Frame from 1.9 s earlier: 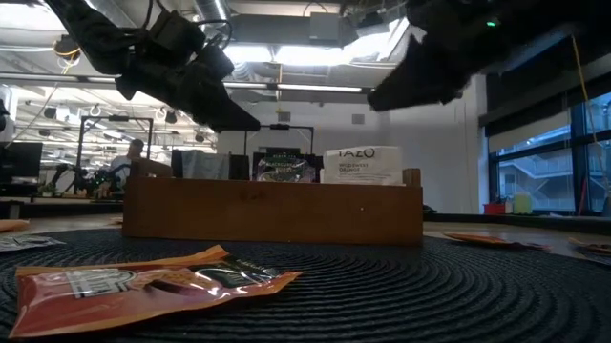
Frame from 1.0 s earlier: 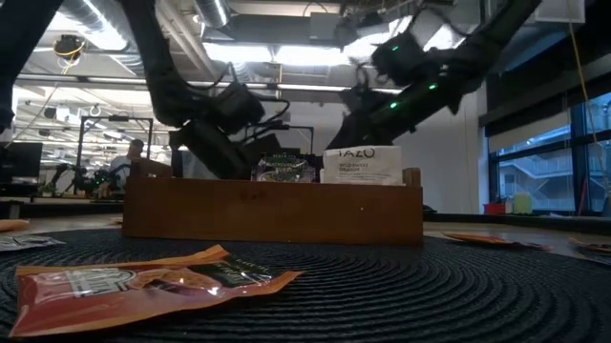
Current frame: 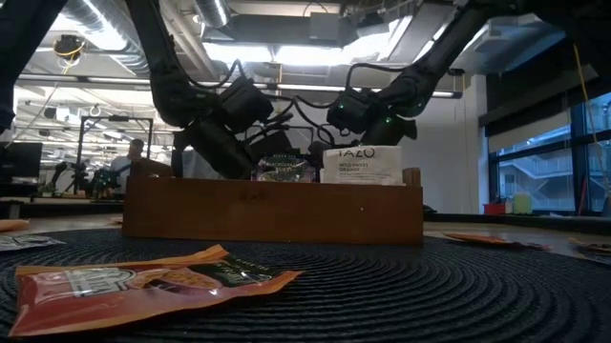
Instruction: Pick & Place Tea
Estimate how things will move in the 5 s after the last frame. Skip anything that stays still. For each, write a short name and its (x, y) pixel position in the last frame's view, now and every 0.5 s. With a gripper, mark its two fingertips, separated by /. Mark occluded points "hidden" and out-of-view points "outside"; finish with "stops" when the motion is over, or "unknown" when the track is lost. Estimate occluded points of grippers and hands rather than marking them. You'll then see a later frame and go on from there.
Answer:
orange tea packet: hidden hidden hidden hidden hidden (306, 147) (302, 132) stops
robot's left gripper: (295, 227)/(295, 227) (300, 221)/(301, 222) (302, 224)/(303, 225) (306, 228)/(307, 229) (295, 179)/(296, 179) (295, 143)/(296, 141) (296, 144)/(298, 138) (299, 127)/(302, 118) (297, 130)/(299, 119) (296, 132)/(298, 122) (293, 131)/(293, 131)
robot's right gripper: (316, 218)/(329, 228) (312, 225)/(325, 236) (312, 227)/(323, 236) (318, 231)/(319, 232) (330, 188)/(330, 189) (319, 138)/(320, 138) (311, 126)/(311, 126) (317, 130)/(317, 130) (319, 129)/(320, 129) (314, 125)/(315, 125) (314, 125)/(315, 124)

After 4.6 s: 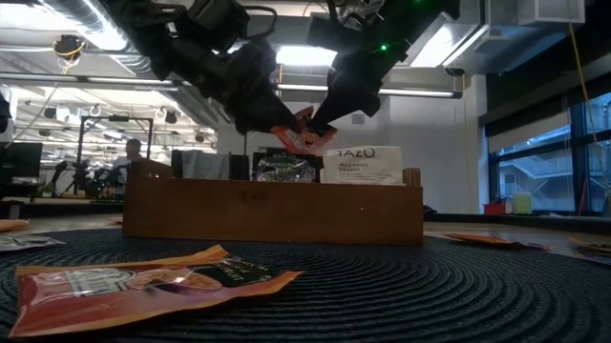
orange tea packet: (305, 132) (306, 129) (307, 126) (309, 105) (310, 78) (303, 55) (296, 31) (296, 33) (293, 56) (298, 96) (293, 106)
robot's left gripper: (294, 133)/(296, 125) (291, 135)/(291, 135) (297, 121)/(297, 121) (305, 104)/(305, 104) (295, 74)/(295, 74) (281, 32)/(281, 32) (283, 37)/(282, 37) (283, 38)/(282, 37) (283, 60)/(282, 57) (287, 96)/(281, 85) (292, 86)/(288, 79)
robot's right gripper: (314, 125)/(314, 124) (319, 126)/(320, 124) (339, 131)/(343, 125) (325, 118)/(328, 117) (340, 107)/(343, 107) (319, 46)/(322, 51) (299, 52)/(303, 57) (301, 55)/(302, 56) (305, 82)/(305, 82) (315, 122)/(315, 122) (309, 118)/(309, 118)

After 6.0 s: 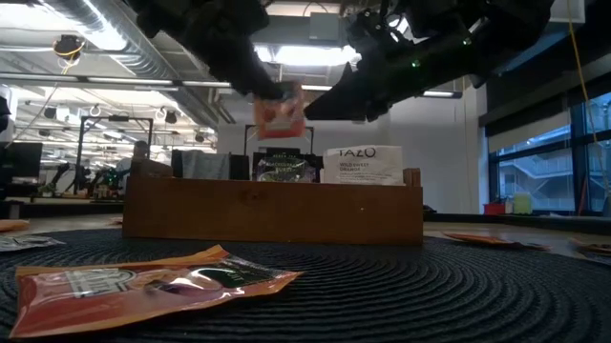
orange tea packet: (280, 111) (250, 133) (220, 155) (202, 169) (204, 172) (201, 178) (198, 192) (202, 205) stops
robot's left gripper: (277, 96)/(277, 96) (223, 113)/(222, 113) (208, 138)/(207, 137) (212, 149)/(211, 148) (212, 151)/(210, 150) (220, 152)/(219, 150) (201, 149)/(199, 144) (209, 154)/(205, 141) (231, 148)/(232, 139) (228, 148)/(227, 140) (218, 155)/(214, 147)
robot's right gripper: (305, 114)/(308, 117) (325, 144)/(334, 143) (326, 145)/(334, 143) (326, 145)/(335, 143) (324, 141)/(332, 139) (324, 152)/(329, 152) (325, 153)/(331, 155) (331, 164)/(337, 166) (337, 174)/(342, 176) (418, 146)/(427, 157) (599, 201)/(604, 204)

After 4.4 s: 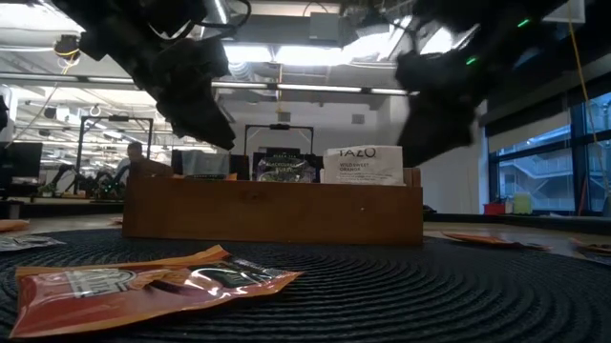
orange tea packet: (594, 246) (594, 246) (582, 244) (522, 238) (453, 231) (428, 229) stops
robot's left gripper: (231, 147)/(231, 139) (217, 155)/(213, 148) (226, 152)/(224, 147) (241, 137)/(237, 135) (241, 138)/(238, 134) (264, 111)/(264, 104) (342, 147)/(348, 142) (404, 199)/(415, 196) (411, 232)/(423, 232) (410, 235)/(421, 235) (413, 232)/(425, 232)
robot's right gripper: (395, 159)/(404, 167) (566, 186)/(573, 192) outside (547, 251)/(589, 252) (431, 219)/(455, 227) (403, 192)/(422, 196) (403, 183)/(418, 186) (420, 172)/(434, 176) (435, 202)/(450, 204) (435, 224)/(450, 231) (434, 226)/(449, 233)

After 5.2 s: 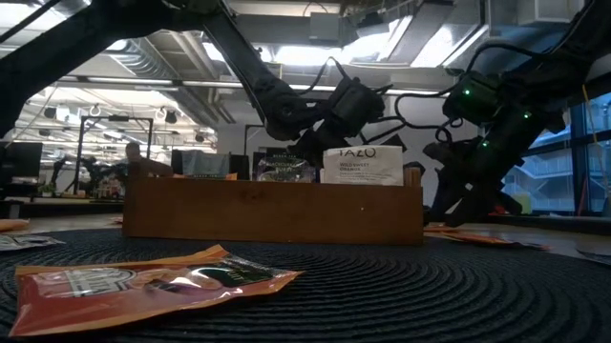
orange tea packet: (428, 229) (430, 229) (432, 230) (427, 228) (399, 204) (358, 154) (334, 126) (318, 124) (300, 121) (277, 121) (241, 114)
robot's left gripper: (414, 232)/(425, 232) (420, 230)/(432, 229) (420, 229)/(432, 229) (414, 212)/(423, 212) (341, 165)/(347, 162) (326, 160)/(326, 151) (295, 111)/(293, 100) (297, 110)/(296, 100) (298, 105)/(298, 100) (283, 105)/(283, 105) (234, 83)/(234, 82)
robot's right gripper: (432, 224)/(446, 233) (435, 226)/(449, 236) (448, 235)/(453, 239) (450, 236)/(450, 237) (410, 200)/(411, 200) (355, 112)/(355, 112) (349, 101)/(349, 101) (332, 98)/(332, 98) (325, 94)/(325, 94) (324, 92)/(325, 94) (341, 95)/(350, 100)

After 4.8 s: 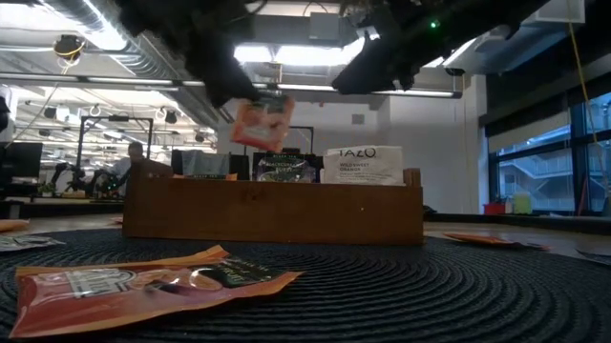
orange tea packet: (263, 121) (215, 114) (197, 148) (192, 182) (192, 182) (193, 187) (196, 205) stops
robot's left gripper: (254, 98)/(254, 98) (198, 93)/(198, 93) (189, 123)/(189, 123) (185, 155)/(185, 155) (186, 157)/(183, 152) (210, 117)/(203, 104) (287, 94)/(282, 84) (410, 127)/(410, 122) (477, 172)/(481, 168) (483, 200)/(489, 200) (492, 221)/(498, 221)
robot's right gripper: (334, 87)/(341, 93) (342, 96)/(351, 101) (342, 95)/(351, 101) (344, 100)/(354, 105) (346, 103)/(356, 108) (350, 109)/(359, 113) (396, 134)/(404, 148) (465, 168)/(474, 184) (514, 206)/(528, 224) stops

